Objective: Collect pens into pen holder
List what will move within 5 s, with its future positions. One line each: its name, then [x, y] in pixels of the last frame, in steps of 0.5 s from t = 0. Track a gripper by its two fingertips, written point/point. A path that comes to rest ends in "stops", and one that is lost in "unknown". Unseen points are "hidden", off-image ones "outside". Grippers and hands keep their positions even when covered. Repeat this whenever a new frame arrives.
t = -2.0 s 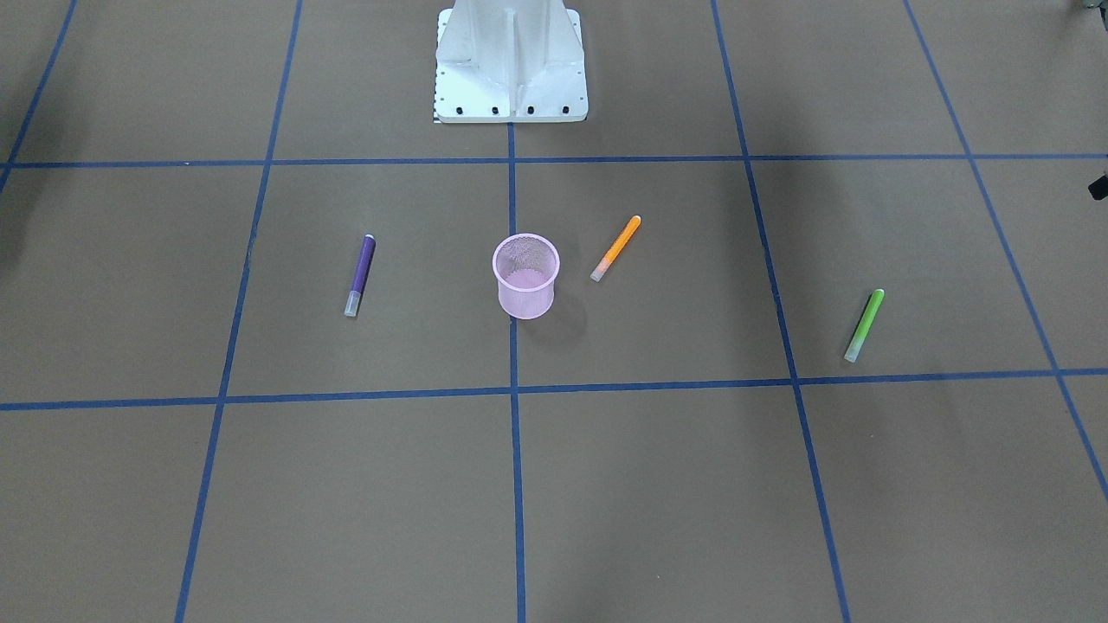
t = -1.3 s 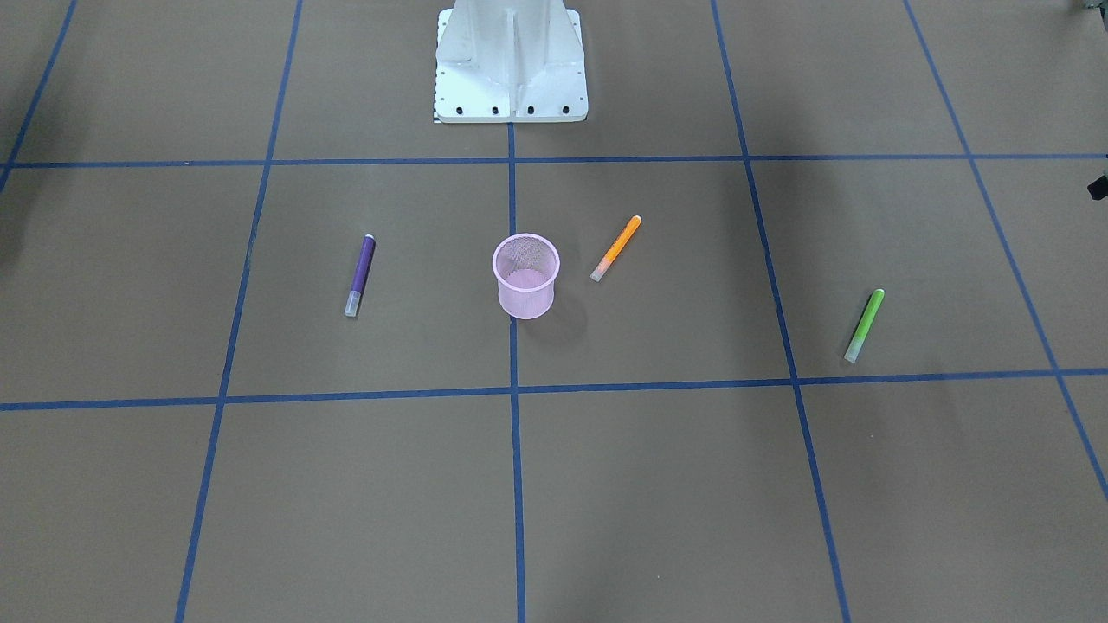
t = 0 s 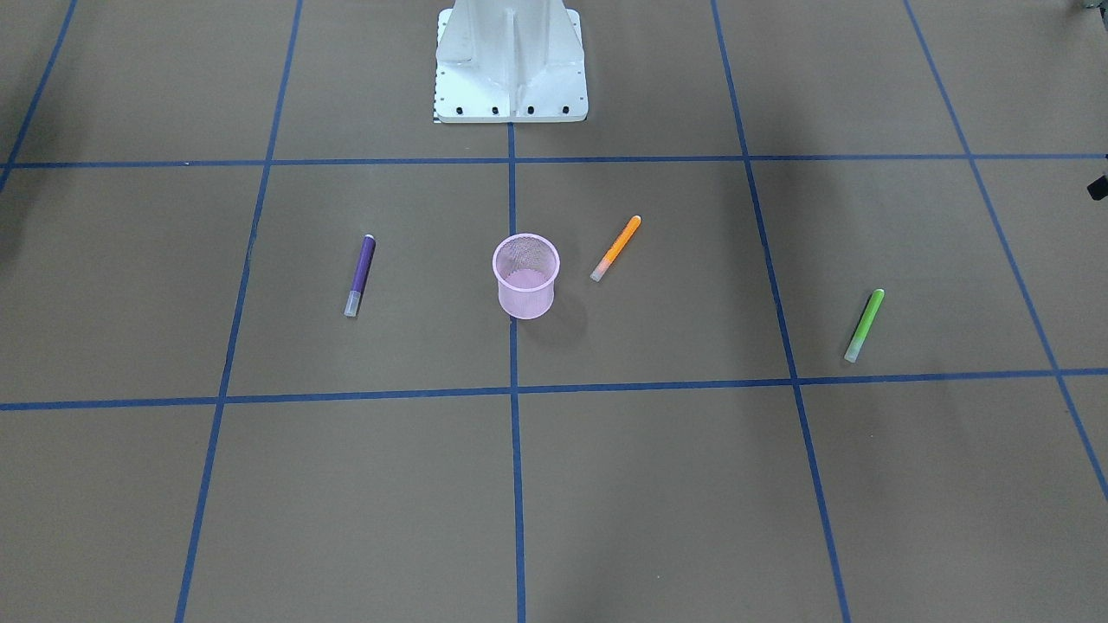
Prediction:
yellow pen: hidden hidden hidden [48, 284] [218, 274] [387, 264] [442, 262] [488, 262] [516, 262] stops
robot's left gripper: outside/[1101, 198] outside/[1100, 197] outside/[1071, 194] [1046, 250]/[990, 224] [1027, 281]/[966, 256] [1015, 305]/[948, 281] [1010, 306]/[944, 282] [1010, 307]/[943, 284] [1010, 308]/[943, 284] [1004, 311]/[937, 288] [974, 313]/[911, 291]
robot's right gripper: outside outside outside [35, 314]/[24, 313] [241, 315]/[230, 313] [394, 276]/[381, 275] [481, 258]/[468, 260] [522, 273]/[508, 276] [525, 265]/[512, 267] [526, 262]/[509, 265] [546, 237]/[485, 251]

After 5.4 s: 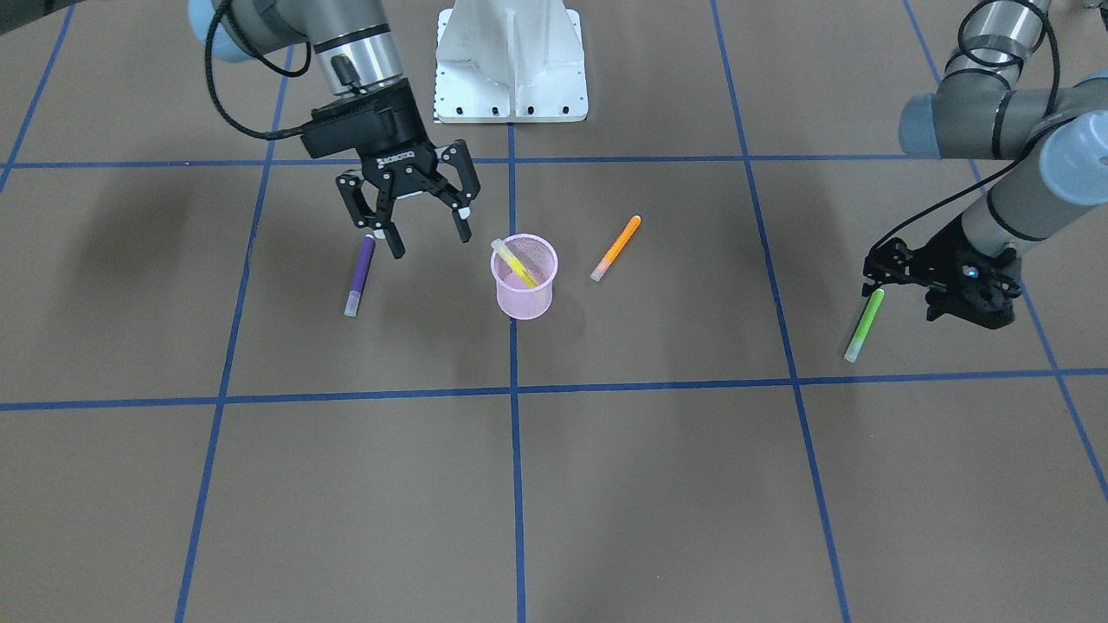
green pen: [864, 325] [864, 325] [864, 325] [864, 325] [864, 325] [861, 326] [849, 328] [837, 330] [758, 313] [647, 286] [548, 263]
robot's left gripper: [933, 319]/[873, 295] [889, 332]/[834, 306] [890, 347]/[838, 319] [888, 351]/[846, 328] [881, 351]/[848, 333] [875, 349]/[850, 335] [875, 348]/[853, 337] [858, 346]/[848, 340] [764, 340]/[752, 334] [643, 303]/[632, 295] [543, 269]/[531, 262]
robot's right gripper: [472, 243]/[410, 258] [351, 268]/[292, 276] [245, 281]/[180, 284] [169, 281]/[107, 280] [149, 281]/[88, 280] [151, 282]/[90, 281] [152, 283]/[91, 282] [151, 285]/[90, 284] [166, 295]/[102, 296] [231, 294]/[167, 295] [257, 299]/[195, 298]

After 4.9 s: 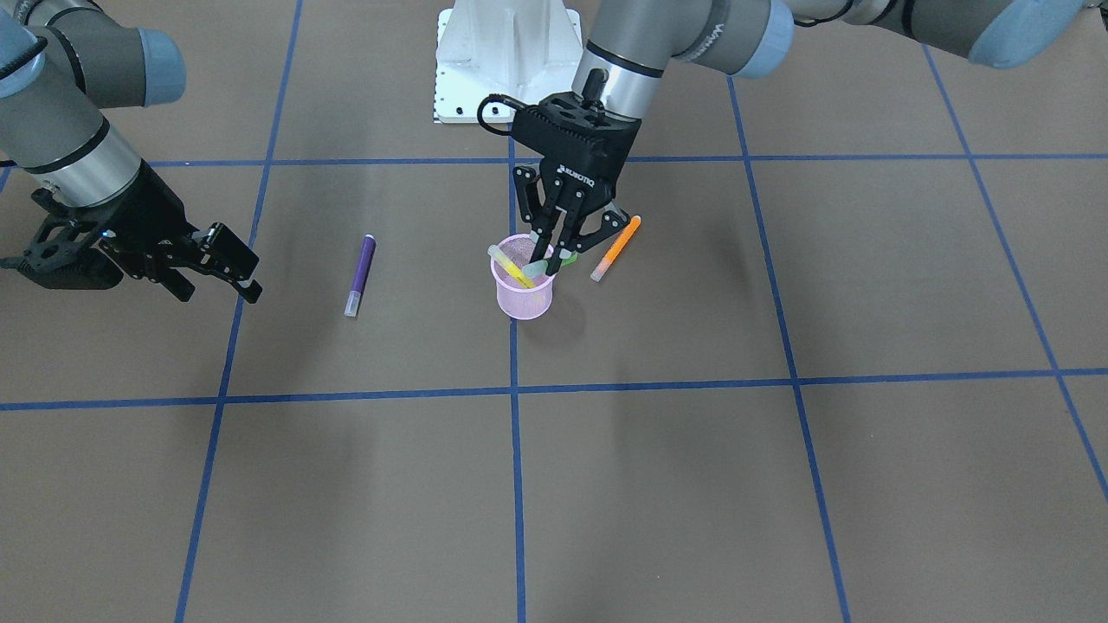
green pen: [551, 263] [534, 260] [518, 258] [520, 264] [523, 270] [525, 276] stops
robot's left gripper: [552, 274]/[540, 267] [524, 258]/[512, 252] [519, 267]/[508, 261] [519, 280]/[507, 274] [536, 285]/[496, 268] [587, 280]/[517, 255] [621, 260]/[553, 236] [629, 245]/[559, 223] [632, 247]/[563, 226] [639, 248]/[570, 228] [644, 249]/[576, 230]
robot's right gripper: [256, 298]/[193, 298] [261, 301]/[199, 300] [261, 303]/[199, 301] [272, 298]/[211, 296] [315, 285]/[256, 281] [375, 292]/[320, 283] [377, 305]/[323, 293] [382, 299]/[333, 287] [380, 287]/[346, 279] stops

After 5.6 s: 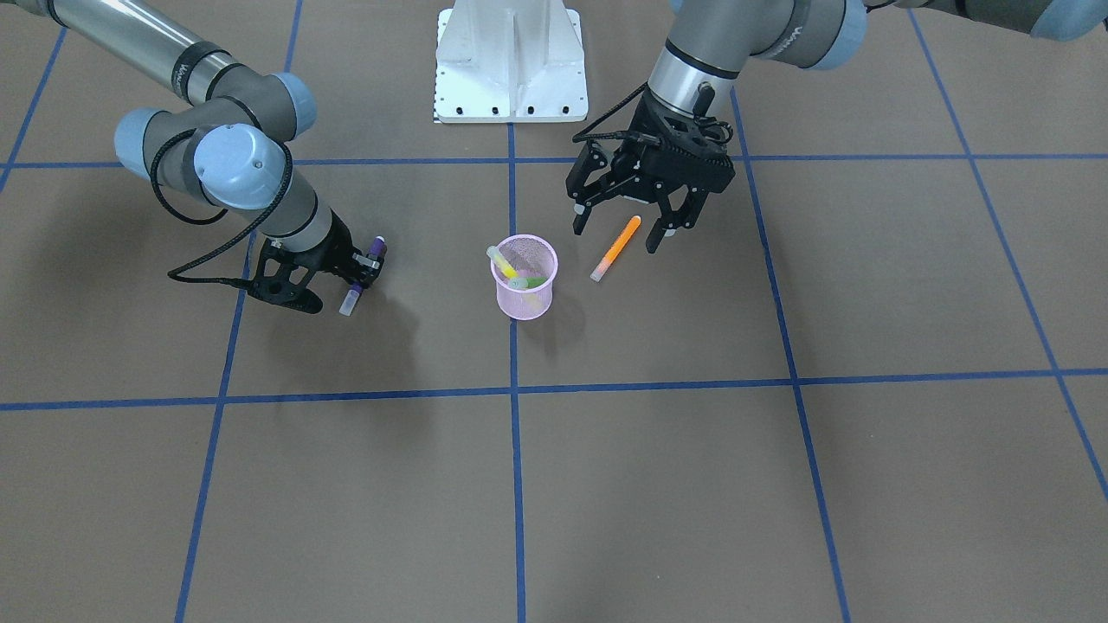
purple pen: [362, 275] [394, 275] [427, 275] [459, 275] [479, 270] [497, 264] [515, 258] [520, 263] [526, 268] stops
robot's left gripper: [648, 250]/[580, 232] [659, 244]/[591, 225] [706, 234]/[641, 214] [740, 233]/[675, 214] [743, 237]/[678, 219] [744, 240]/[679, 222] [743, 244]/[679, 227] [734, 250]/[670, 234] [709, 249]/[647, 233] [688, 259]/[635, 236] [648, 276]/[610, 252]
robot's right gripper: [367, 284]/[358, 282] [370, 285]/[361, 283] [401, 296]/[390, 295] [462, 286]/[450, 287] [498, 262]/[486, 263] [524, 251]/[512, 252] [523, 262]/[511, 263] [527, 262]/[499, 264] [515, 238]/[448, 247] [420, 261]/[351, 267] [318, 282]/[247, 286]

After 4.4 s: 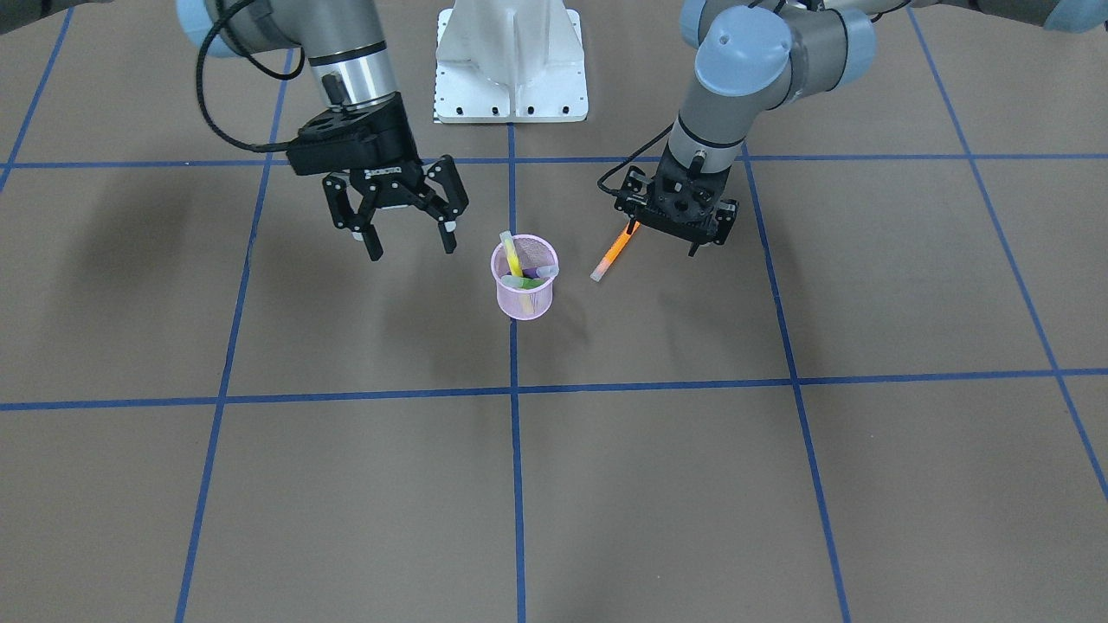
robot's left gripper: [691, 253]/[635, 232] [662, 276]/[617, 250] [644, 273]/[601, 246] [635, 266]/[596, 240] [631, 265]/[600, 245] [629, 266]/[603, 249] [628, 266]/[603, 250] [626, 265]/[605, 252] [620, 261]/[612, 256] stops
robot's right gripper: [451, 253]/[382, 260] [342, 278]/[272, 283] [272, 284]/[199, 290] [235, 294]/[161, 300] [219, 297]/[145, 305] [218, 298]/[145, 305] [218, 298]/[144, 306] [218, 299]/[144, 306] [216, 299]/[142, 306] stops

